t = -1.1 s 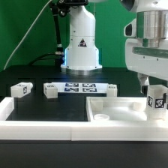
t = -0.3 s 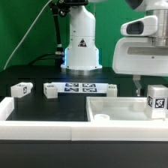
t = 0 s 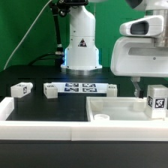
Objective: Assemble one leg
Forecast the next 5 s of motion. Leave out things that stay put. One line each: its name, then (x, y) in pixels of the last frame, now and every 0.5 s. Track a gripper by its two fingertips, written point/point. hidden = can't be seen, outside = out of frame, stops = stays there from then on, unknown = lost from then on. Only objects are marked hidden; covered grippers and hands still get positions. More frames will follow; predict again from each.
gripper: (143, 98)/outside (148, 99)/(166, 99) (151, 99)/(166, 99) (150, 98)/(163, 101) (154, 97)/(161, 101) (155, 97)/(161, 102) (148, 95)/outside (146, 96)/outside (141, 97)/outside (149, 97)/(164, 98) (150, 97)/(165, 99)

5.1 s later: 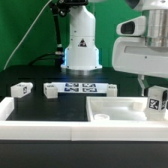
gripper: (150, 97)/(164, 100) (152, 97)/(160, 100) (154, 96)/(156, 100) (152, 94)/(158, 103) (148, 94)/(166, 103) (142, 96)/outside (142, 97)/outside (142, 98)/outside (147, 98)/(162, 99) (148, 97)/(160, 100) (151, 97)/(158, 101)

